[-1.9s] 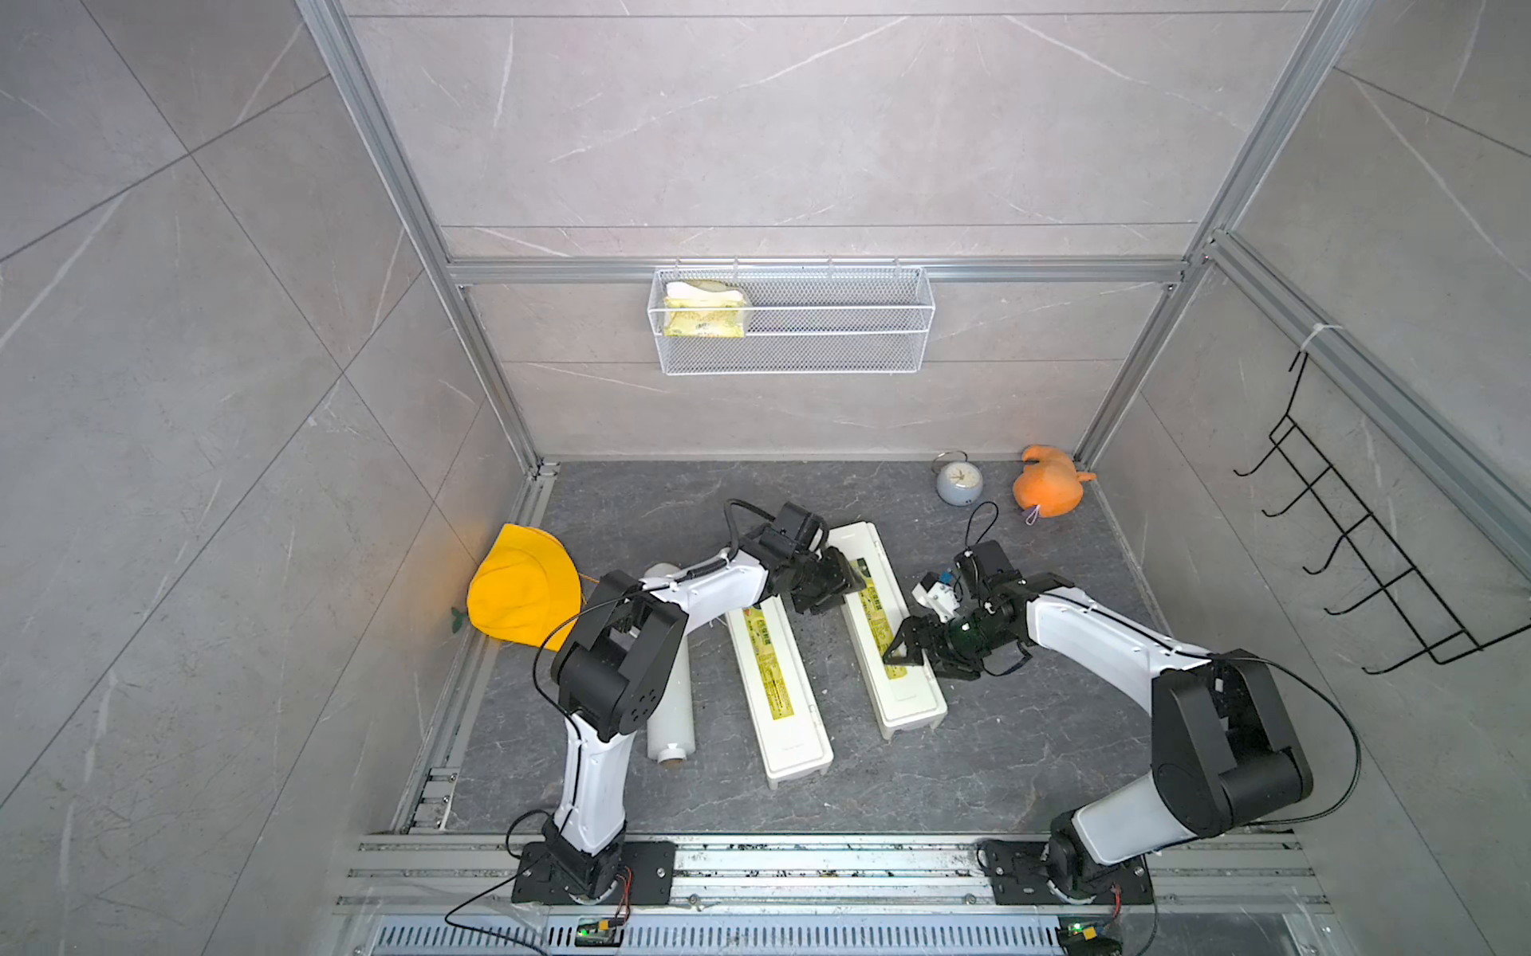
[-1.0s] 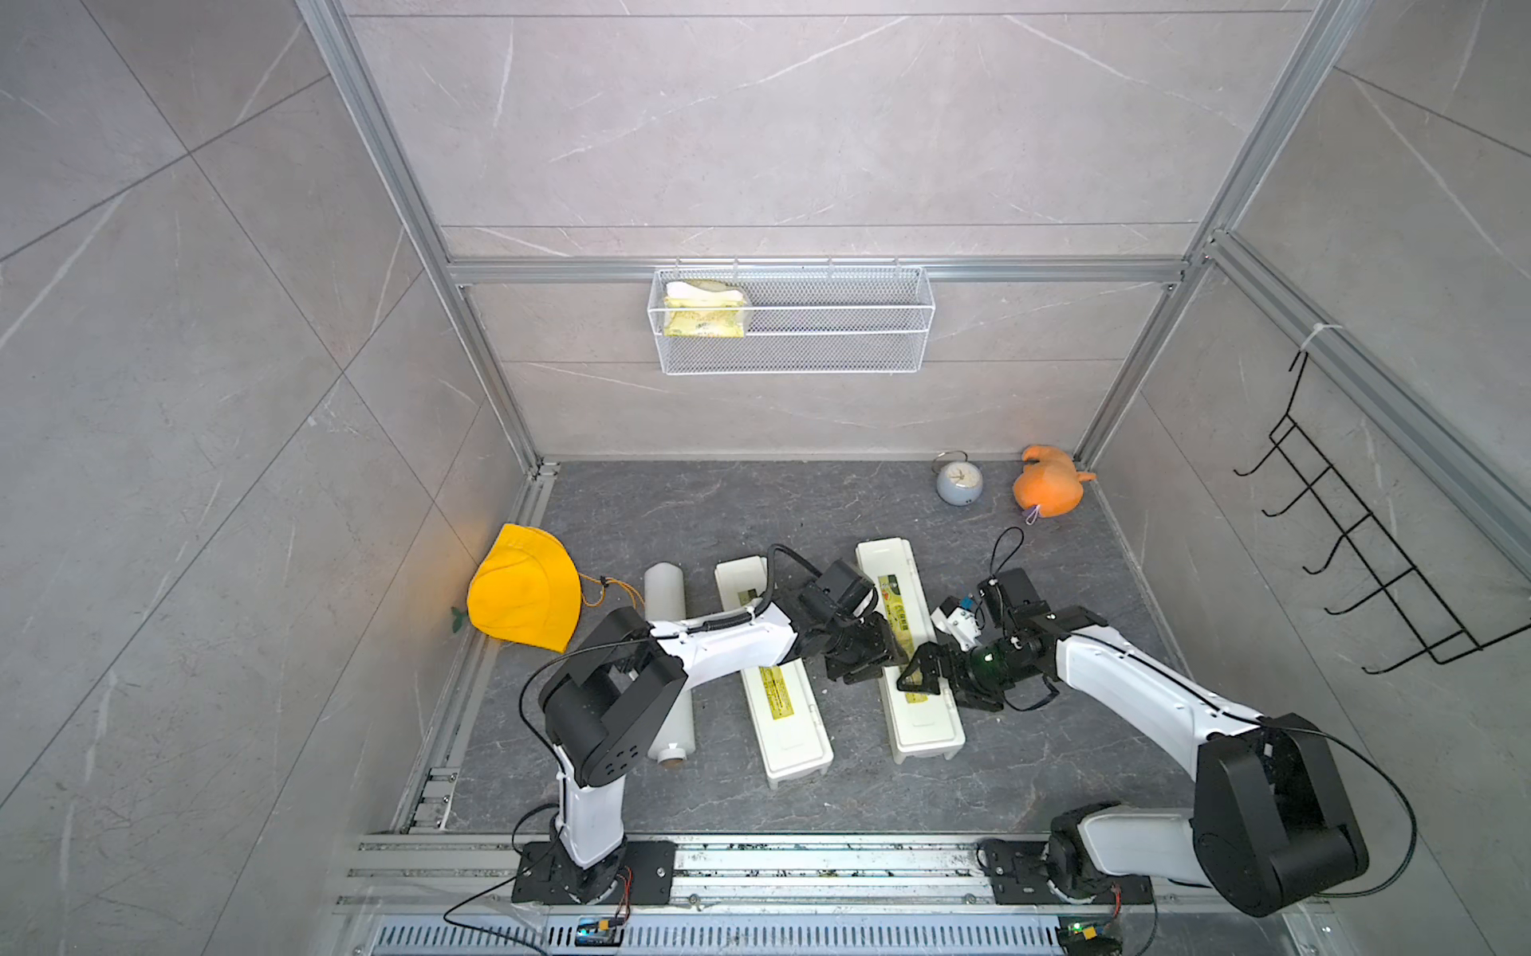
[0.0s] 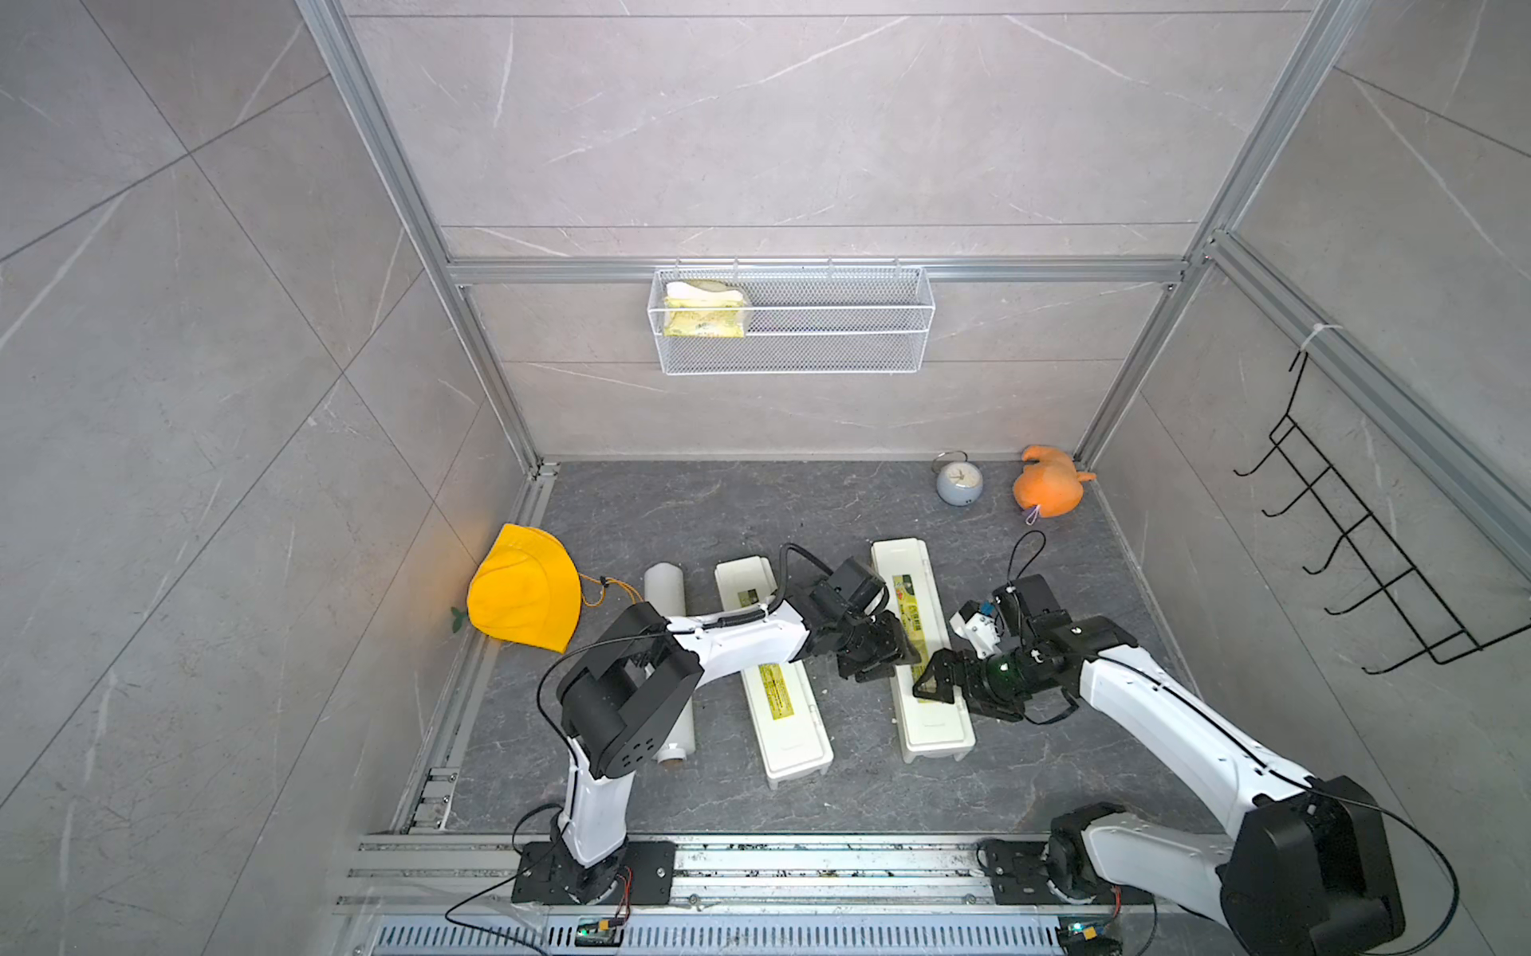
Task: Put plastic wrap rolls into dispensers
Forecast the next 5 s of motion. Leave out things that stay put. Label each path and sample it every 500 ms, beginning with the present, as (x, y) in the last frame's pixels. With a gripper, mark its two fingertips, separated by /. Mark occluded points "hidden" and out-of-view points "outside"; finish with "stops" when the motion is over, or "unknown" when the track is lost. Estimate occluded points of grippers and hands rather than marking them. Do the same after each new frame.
robot's right gripper: (915, 693)/(962, 707) (917, 706)/(964, 725) (914, 702)/(958, 725) (900, 702)/(939, 729) (894, 688)/(928, 719) (887, 695)/(922, 728) (875, 718)/(908, 747) (881, 708)/(909, 735) (904, 673)/(934, 702) (935, 629)/(962, 659) (938, 596)/(962, 623)

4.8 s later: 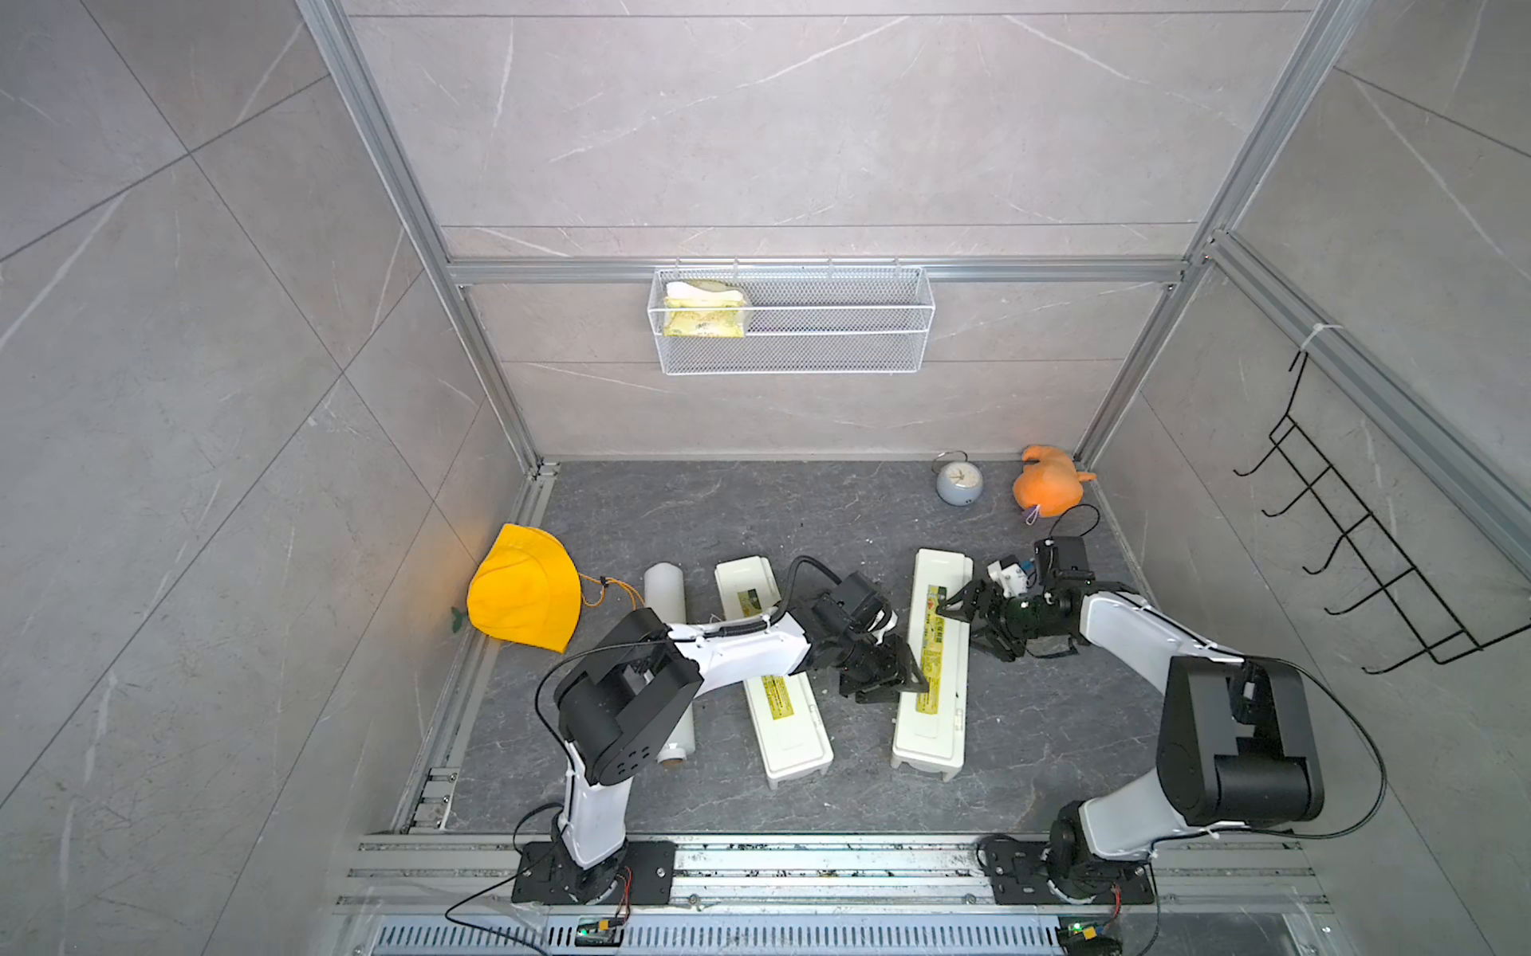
robot's left gripper: (899, 700)/(925, 692) (899, 646)/(926, 636) (905, 614)/(931, 604) (904, 612)/(929, 602) (904, 612)/(929, 603) (903, 613)/(928, 604) (905, 664)/(936, 655) (908, 730)/(940, 724) stops
robot's right gripper: (937, 611)/(963, 639) (935, 581)/(955, 604) (935, 556)/(953, 578) (935, 538)/(951, 561) (929, 546)/(949, 569) (942, 653)/(968, 679) (946, 672)/(971, 695) (944, 675)/(974, 703) (949, 702)/(981, 733) stops

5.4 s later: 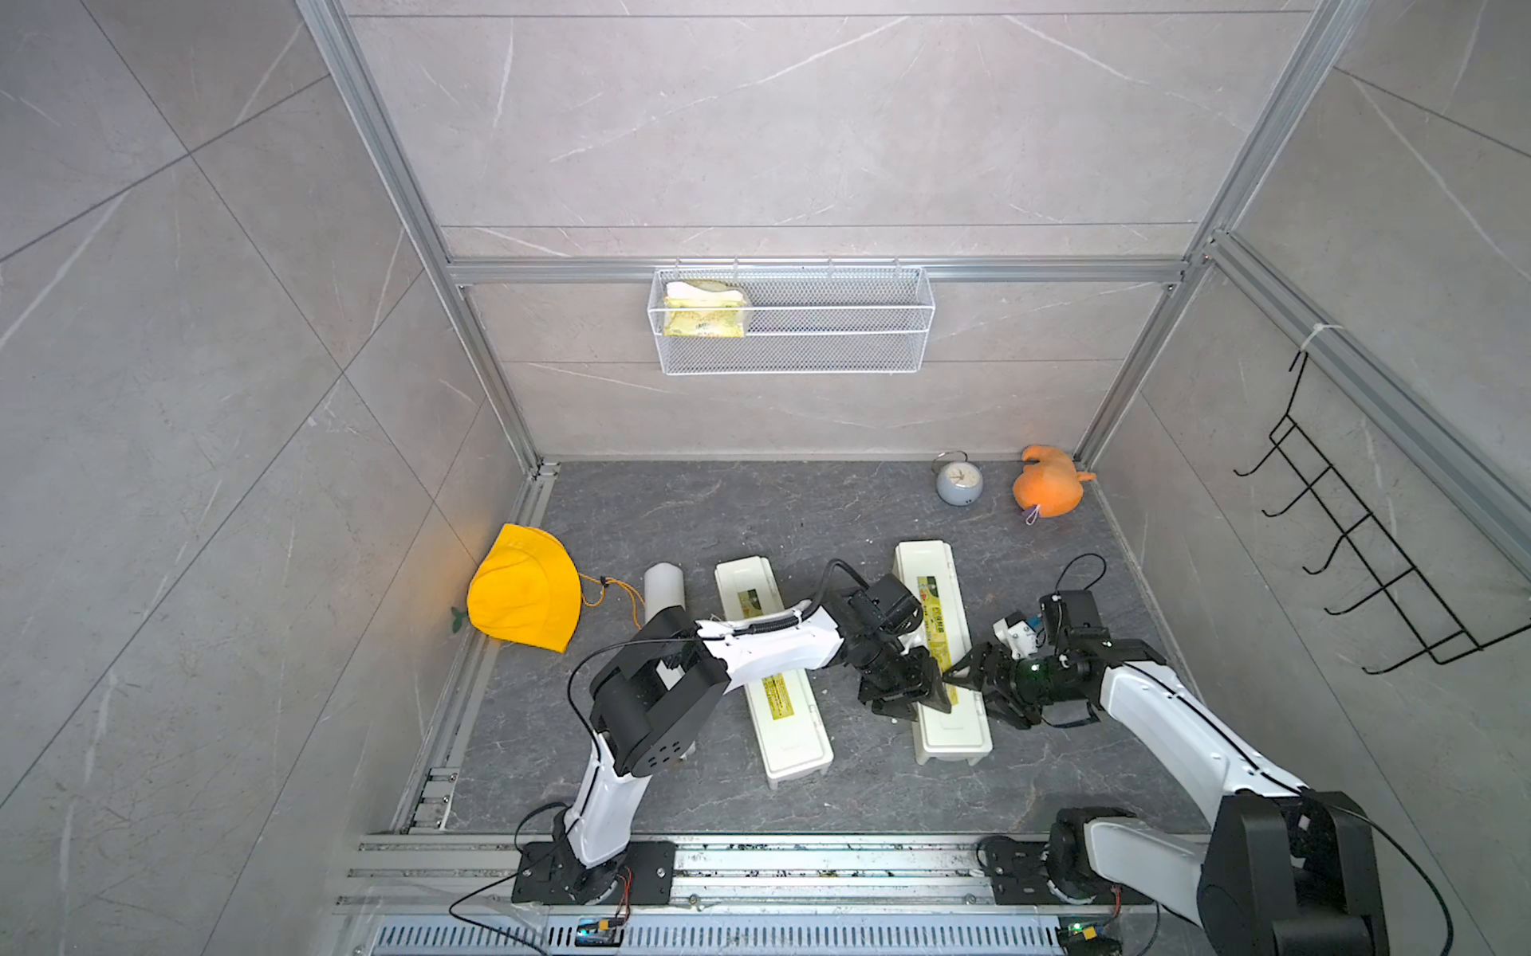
robot's left gripper: (916, 720)/(947, 714) (908, 668)/(938, 660) (908, 639)/(939, 631) (899, 612)/(930, 604) (890, 566)/(916, 557) (901, 583)/(928, 574) (900, 592)/(929, 582) (843, 633)/(873, 622) (840, 640)/(870, 629) (859, 644)/(888, 634) (877, 651)/(906, 640)
robot's right gripper: (943, 679)/(973, 706) (940, 645)/(966, 668) (935, 593)/(956, 616) (938, 556)/(950, 577) (942, 549)/(948, 561) (943, 555)/(947, 563) (948, 557)/(962, 579) (922, 588)/(974, 604) (913, 622)/(972, 629) (907, 630)/(963, 637) (905, 628)/(959, 639)

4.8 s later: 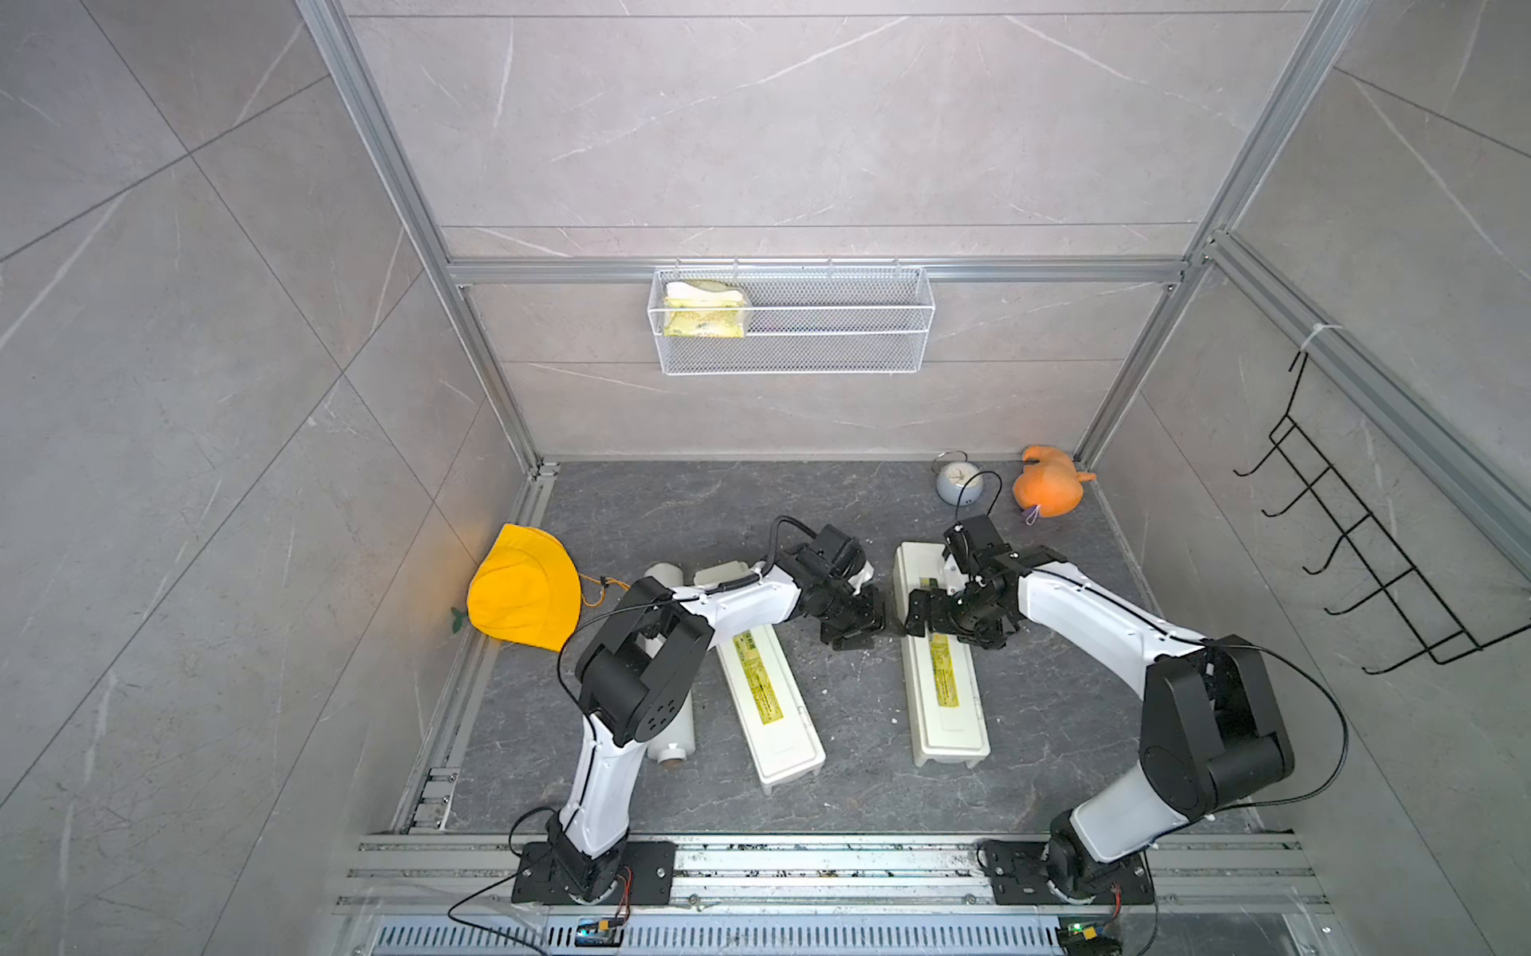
white dispenser box with yellow label: (940, 650) (938, 652) (947, 652) (930, 651) (934, 652) (948, 655) (949, 653) (950, 652) (962, 653) (981, 654) (988, 655)
robot's left gripper: (877, 645)/(907, 635) (878, 649)/(909, 636) (886, 655)/(920, 636) (888, 671)/(919, 653) (887, 685)/(919, 668) (894, 672)/(928, 655) (902, 685)/(935, 668) (907, 685)/(939, 669) (910, 686)/(942, 672) (911, 679)/(944, 667) (883, 620)/(922, 610)
robot's right gripper: (906, 630)/(962, 639) (906, 628)/(960, 640) (912, 628)/(966, 642) (907, 624)/(953, 639) (897, 623)/(944, 639) (918, 630)/(976, 634) (914, 630)/(969, 636) (920, 629)/(978, 629) (933, 622)/(993, 618) (989, 618)/(1057, 620) (960, 608)/(1025, 607)

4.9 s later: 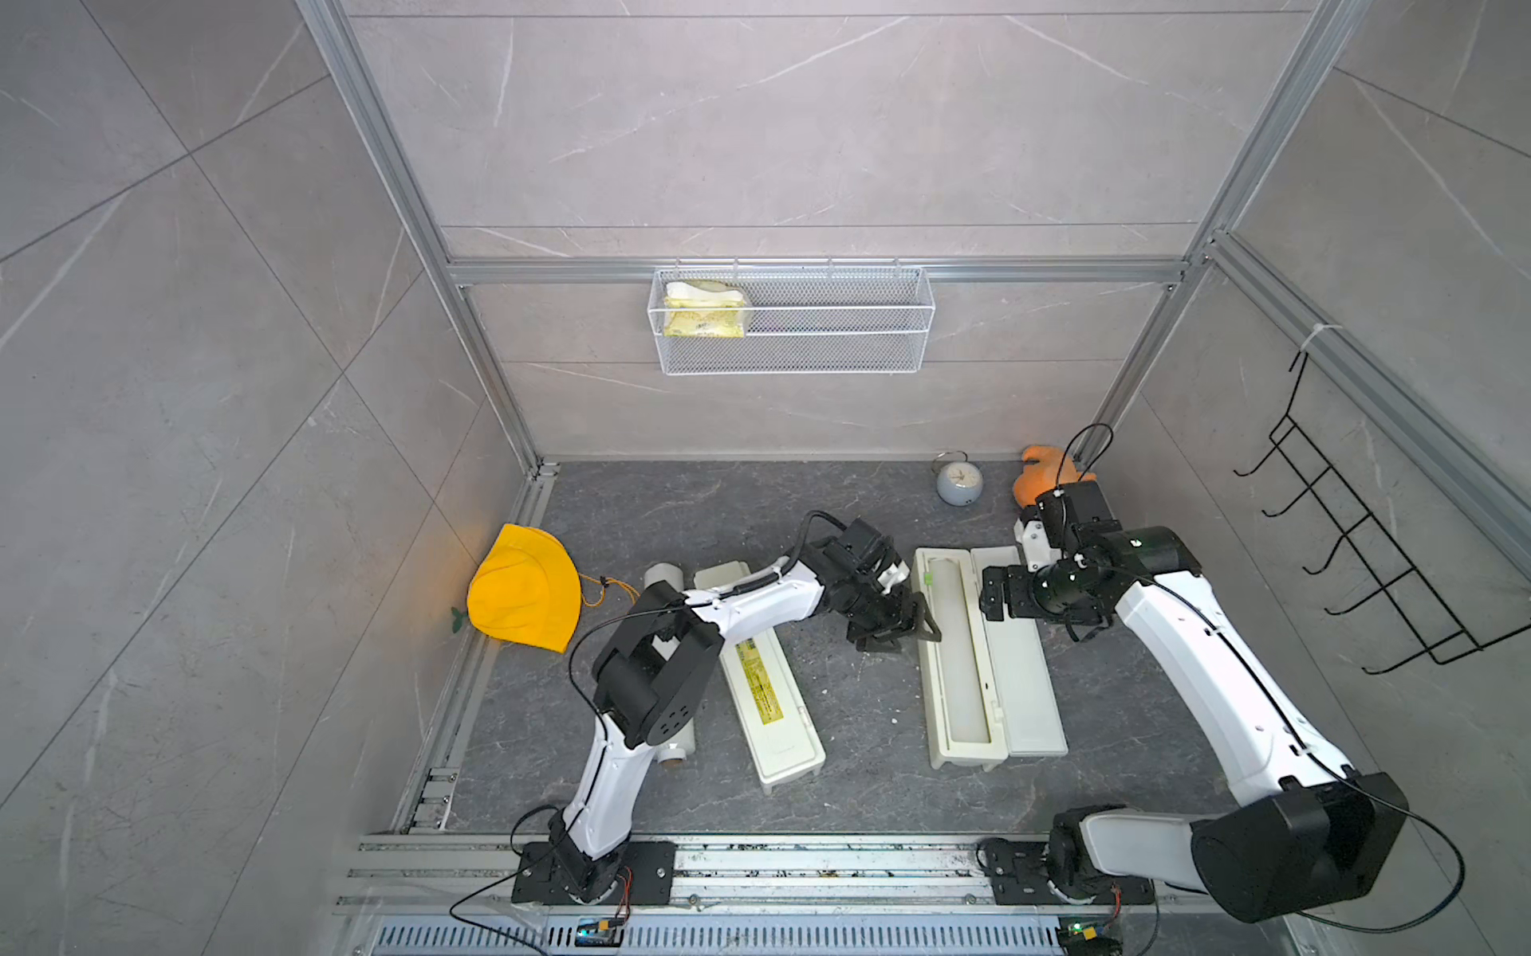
long white dispenser base: (758, 674) (758, 674) (758, 674) (785, 665) (811, 657) (811, 657) (811, 657) (811, 657) (813, 659) (830, 663) (832, 640)
white dispenser lid with yellow label: (758, 669) (758, 669) (758, 669) (785, 660) (811, 652) (811, 652) (811, 652) (811, 652) (813, 657) (837, 657) (848, 630)
robot's left gripper: (902, 647)/(939, 636) (780, 634)/(824, 621) (713, 709)/(757, 690) (757, 692)/(791, 675) (783, 679)/(816, 664) (729, 681)/(759, 664) (720, 695)/(751, 677) (721, 694)/(751, 676) (724, 696)/(755, 678) (729, 691)/(759, 674) (758, 645)/(791, 625)
robot's right gripper: (982, 606)/(1050, 609) (873, 619)/(930, 608) (779, 664)/(831, 649) (774, 668)/(823, 659) (799, 656)/(851, 647) (802, 662)/(858, 652) (785, 661)/(842, 649) (783, 667)/(842, 652) (783, 676)/(842, 662) (795, 694)/(852, 680) (816, 653)/(860, 650)

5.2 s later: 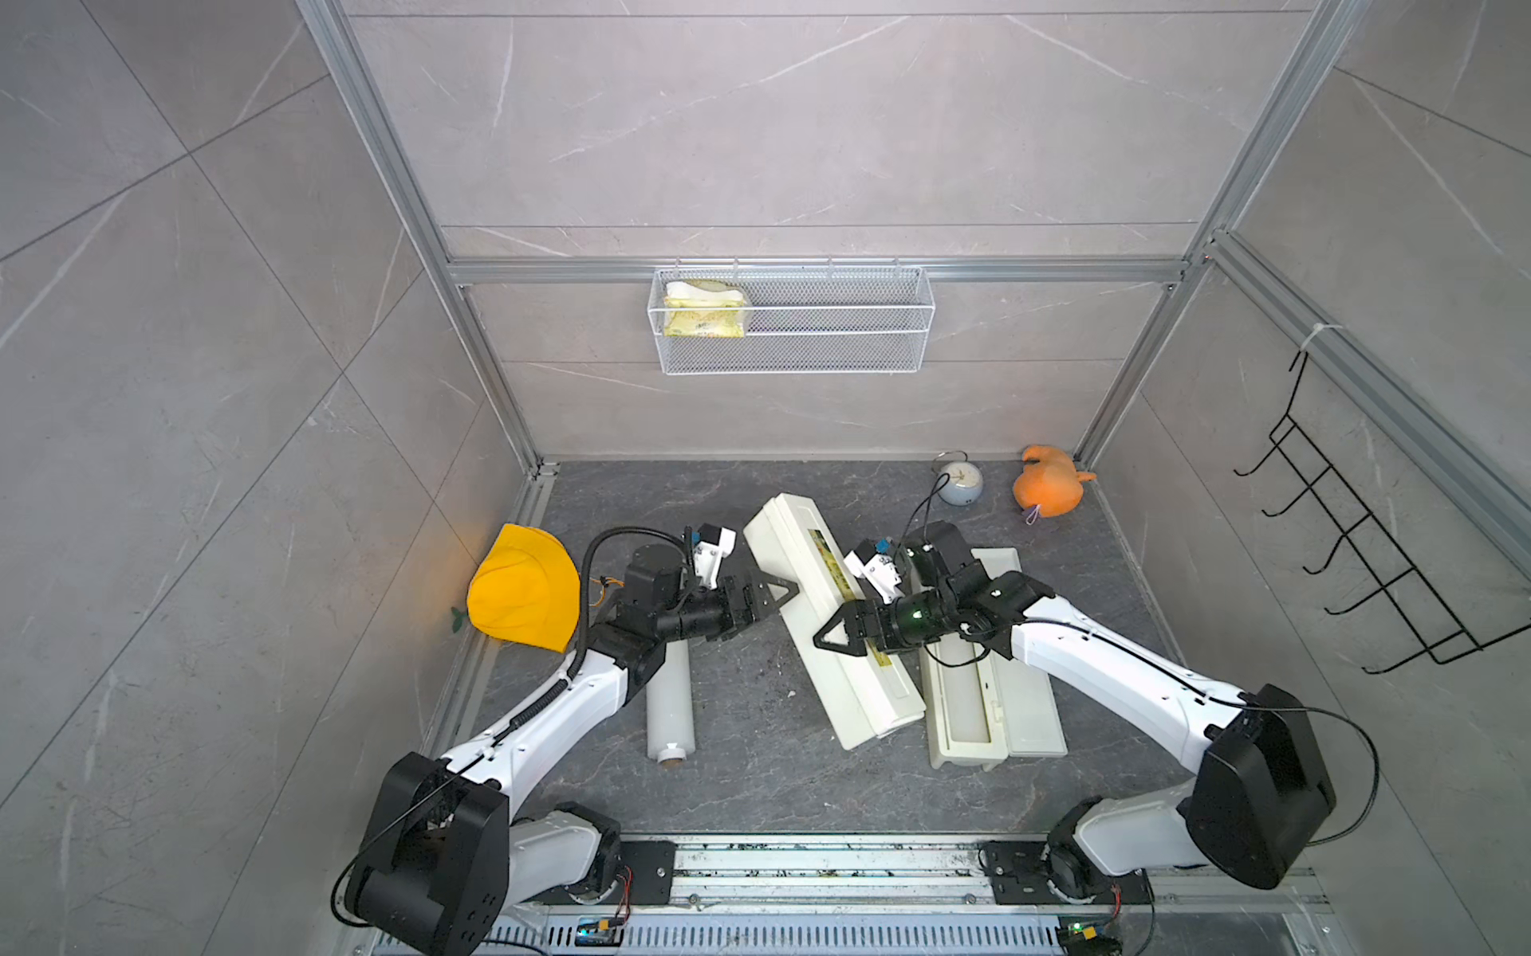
long white dispenser base: (828, 624) (820, 590) (819, 581) (815, 580) (810, 587) (808, 594) (793, 598) (782, 612) (775, 628) stops
white dispenser lid with yellow label: (849, 612) (844, 578) (841, 571) (836, 571) (845, 577) (859, 579) (882, 573) (878, 595) (863, 637) (861, 652) (856, 650)
robot's left gripper: (768, 605)/(795, 589) (755, 543)/(770, 531) (765, 493)/(768, 480) (775, 490)/(775, 478) (781, 499)/(782, 486) (782, 505)/(784, 493) (754, 504)/(759, 490) (746, 525)/(756, 509) (737, 546)/(748, 527) stops
robot's right gripper: (816, 641)/(850, 641) (817, 614)/(832, 617) (818, 606)/(825, 610) (813, 605)/(818, 609) (802, 601)/(808, 606) (808, 578)/(807, 584) (843, 551)/(853, 562) (832, 612)/(878, 618) (832, 624)/(888, 622) (825, 643)/(879, 633) (830, 651)/(880, 624)

